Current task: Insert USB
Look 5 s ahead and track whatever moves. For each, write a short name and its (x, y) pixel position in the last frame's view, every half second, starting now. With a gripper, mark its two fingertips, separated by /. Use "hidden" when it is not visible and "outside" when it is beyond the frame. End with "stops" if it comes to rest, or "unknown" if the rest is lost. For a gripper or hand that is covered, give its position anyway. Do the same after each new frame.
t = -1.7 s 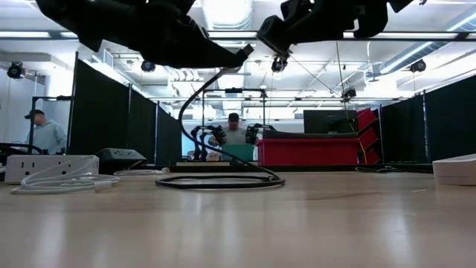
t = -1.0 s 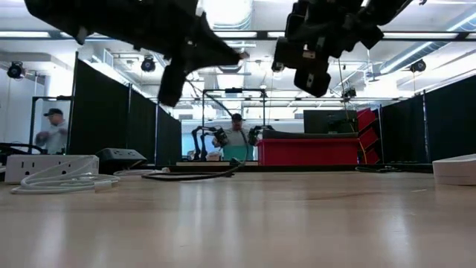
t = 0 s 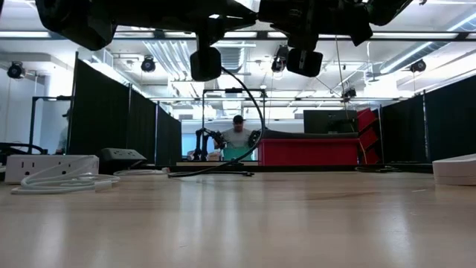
thick black USB cable: (227, 134) (226, 133) (224, 131) (218, 130) (202, 128) (199, 130) (199, 130) stops
black USB power adapter: (274, 10) (271, 13) (269, 19) (266, 22) (263, 25) (264, 32) (265, 34) (266, 35) stops
left gripper: (256, 18)/(254, 13) (255, 20)/(253, 14) (254, 26)/(253, 19) (253, 34)/(251, 20) (251, 46)/(247, 15) (246, 44)/(239, 17) (238, 58)/(234, 38) (235, 59)/(234, 48) (245, 55)/(243, 46) (249, 58)/(248, 45) (246, 56)/(242, 29)
right gripper: (271, 25)/(271, 2) (269, 27)/(269, 2) (266, 32)/(267, 5) (262, 35)/(263, 7) (259, 37)/(259, 10) (260, 44)/(261, 19) (260, 46)/(262, 21) (260, 46)/(263, 22) stops

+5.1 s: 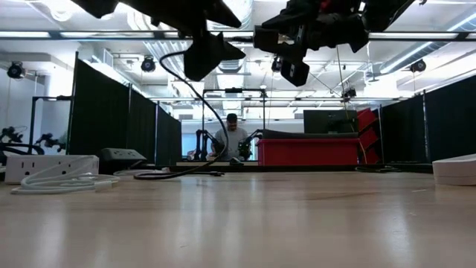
thick black USB cable: (196, 132) (195, 123) (182, 116) (183, 120) (189, 122) (192, 123) (193, 122) (193, 122) (194, 122) stops
black USB power adapter: (266, 39) (273, 24) hidden hidden hidden hidden hidden hidden hidden hidden (257, 2)
left gripper: (245, 55)/(241, 25) (237, 13)/(227, 4) (220, 17)/(228, 2) (252, 8)/(247, 0) (254, 11)/(249, 0) (256, 10)/(250, 0) (257, 7)/(252, 0) (258, 3)/(254, 0) (260, 2)/(256, 0) (262, 2)/(258, 0) (264, 3)/(260, 0)
right gripper: (261, 49)/(262, 25) (266, 29)/(270, 11) (259, 0)/(265, 0) (248, 0)/(254, 0) (245, 0)/(252, 0) (245, 0)/(252, 0) (246, 0)/(252, 0) (247, 0)/(253, 0) (247, 3)/(254, 0) (248, 7)/(256, 0) (249, 12)/(258, 0)

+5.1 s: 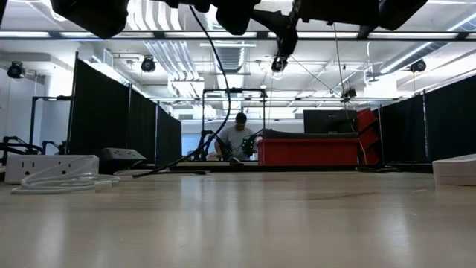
thick black USB cable: (198, 123) (203, 126) (209, 130) (212, 131) (217, 132) (231, 133) (238, 134) (239, 134) (241, 136) (243, 139) (246, 142)
black USB power adapter: (257, 2) (266, 4) (274, 5) (274, 3) (272, 3) (269, 6) (267, 7) (267, 8) (263, 13) (254, 21) (247, 28)
left gripper: (264, 3)/(260, 0) (275, 9)/(272, 2) (283, 14)/(280, 4) (281, 11)/(278, 2) (279, 11)/(276, 2) (276, 18)/(273, 5) (274, 21)/(271, 7) (274, 22)/(272, 8) (268, 27)/(267, 13) (257, 35)/(258, 22) (248, 43)/(251, 30)
right gripper: (249, 13)/(259, 0) (260, 17)/(267, 0) (265, 11)/(271, 0) (265, 8)/(271, 0) (266, 8)/(270, 0) (265, 13)/(269, 0) (264, 15)/(268, 0) (264, 16)/(269, 0) (287, 44)/(292, 32) (323, 91)/(330, 84) (357, 140)/(364, 139)

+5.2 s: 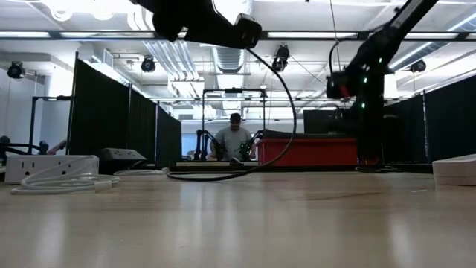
thick black USB cable: (247, 143) (249, 138) (250, 137) (250, 137) (250, 137) (251, 137) (251, 137) (251, 137) (251, 137) (271, 126) (290, 115)
black USB power adapter: (247, 31) (245, 18) (243, 18) (242, 19) (241, 19) (241, 19) (240, 20) (239, 22) (238, 24) (237, 19) (237, 15)
thin black USB cable: (381, 169) (383, 169) (401, 170) (405, 170) (398, 170) (390, 171) (386, 171) (381, 169) (376, 167) stops
left gripper: (246, 46)/(250, 32) (243, 34)/(247, 20) (241, 35)/(244, 20) (240, 36)/(243, 21) (239, 37)/(243, 21) (238, 37)/(242, 22) (237, 38)/(241, 23) (236, 40)/(240, 24) (234, 42)/(239, 26) (233, 38)/(237, 22) (232, 34)/(236, 17)
right gripper: (366, 164)/(373, 163) (357, 171)/(364, 170) (352, 140)/(358, 138) (390, 163)/(397, 162) (382, 167)/(391, 166) (362, 158)/(370, 158) (350, 142)/(355, 140) (350, 149)/(356, 148) (350, 157)/(356, 156) (353, 160)/(365, 158) (356, 162)/(374, 159)

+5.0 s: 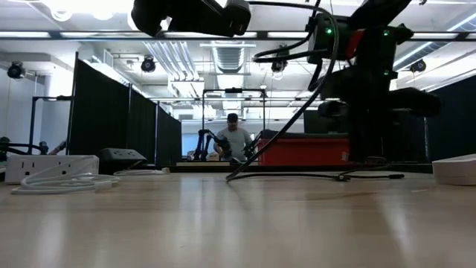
thick black USB cable: (290, 115) (276, 109) (282, 110) (302, 112) (312, 112) (307, 113) (303, 114) (302, 115) (303, 121) (315, 140) (338, 134)
black USB power adapter: (237, 15) (221, 25) (220, 40) (233, 38) (246, 47) (241, 67) (235, 74) (234, 75) (233, 79) (234, 89) (245, 68)
thin black USB cable: (376, 169) (369, 171) (366, 172) (364, 172) (360, 169) (356, 171) (356, 174) (356, 174) (361, 168) (384, 134) (378, 89)
left gripper: (232, 34)/(236, 17) (215, 42)/(220, 24) (213, 54)/(222, 32) (223, 51)/(237, 26) (235, 61)/(246, 36) (231, 83)/(239, 61) (224, 92)/(233, 70) (223, 93)/(231, 71) (221, 97)/(230, 76) (220, 108)/(231, 88) (228, 88)/(242, 70)
right gripper: (356, 162)/(374, 159) (353, 170)/(362, 169) (351, 170)/(358, 169) (349, 170)/(356, 169) (338, 162)/(347, 163) (331, 169)/(341, 170) (340, 174)/(352, 174) (348, 175)/(357, 176) (354, 165)/(359, 167) (368, 92)/(374, 92) (332, 33)/(341, 36)

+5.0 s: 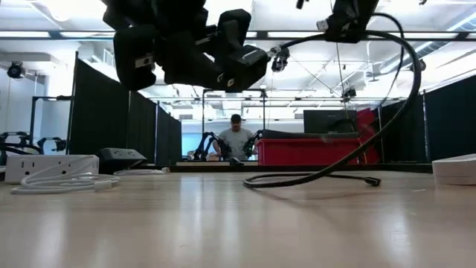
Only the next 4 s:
thick black USB cable: (338, 134) (338, 143) (297, 177) (295, 179) (292, 180) stops
black USB power adapter: (245, 68) (244, 81) (201, 167) (200, 169) stops
thin black USB cable: (378, 89) (357, 93) (354, 95) (355, 97) (357, 100) (372, 110) (383, 118) stops
left gripper: (228, 88)/(242, 70) (220, 97)/(235, 86) (177, 182)/(198, 168) (184, 164)/(198, 155) (191, 146)/(199, 142) (186, 149)/(207, 137) (191, 172)/(222, 152) (174, 186)/(201, 177) (176, 177)/(201, 174)
right gripper: (332, 33)/(341, 36) (310, 4)/(321, 7) (314, 4)/(325, 8) (316, 10)/(327, 14) (318, 15)/(330, 20) (338, 37)/(360, 39) (355, 51)/(381, 54) (353, 54)/(378, 57) (353, 54)/(379, 57)

